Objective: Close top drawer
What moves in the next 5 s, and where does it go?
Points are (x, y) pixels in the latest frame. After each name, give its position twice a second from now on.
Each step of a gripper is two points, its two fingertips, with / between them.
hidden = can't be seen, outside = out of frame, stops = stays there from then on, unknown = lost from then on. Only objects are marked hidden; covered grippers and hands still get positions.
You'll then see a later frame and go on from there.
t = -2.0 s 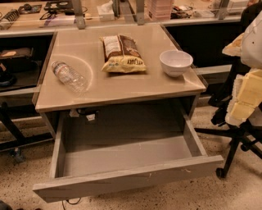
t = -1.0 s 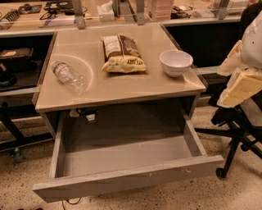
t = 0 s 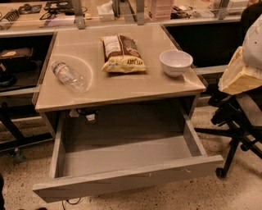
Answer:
white gripper with yellow fingers: (219, 85)/(220, 89) (220, 119)/(221, 124) (212, 160)/(213, 165) (209, 168)/(210, 174) (203, 179)/(204, 184) (185, 190)/(186, 195) (173, 189)/(174, 194) (166, 183)/(167, 187) (163, 180)/(165, 184) (163, 179)/(165, 184) (165, 174)/(165, 196)

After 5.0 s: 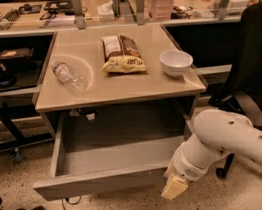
grey wooden drawer: (126, 146) (124, 131) (124, 131) (124, 131) (124, 131) (124, 131) (124, 131) (123, 128) (123, 128) (123, 126) (122, 119)
white gripper with yellow fingers: (165, 174)/(165, 196) (169, 155)/(168, 208) (167, 160)/(166, 204) (165, 162)/(165, 191) (163, 164)/(163, 179) (161, 164)/(162, 168) (160, 157)/(161, 161) (159, 155)/(161, 158) (159, 154)/(160, 157) (161, 149)/(161, 163) (165, 133)/(162, 178)

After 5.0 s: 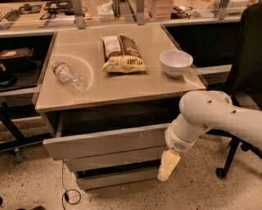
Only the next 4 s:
grey wooden drawer: (122, 119) (121, 118) (121, 118) (121, 118) (121, 118) (121, 118) (120, 114) stops
white gripper with yellow fingers: (165, 133)/(162, 178) (164, 135)/(161, 176) (161, 146)/(160, 166) (159, 153)/(160, 156) (158, 146)/(160, 150) (158, 136)/(159, 139) (158, 130)/(159, 133) stops

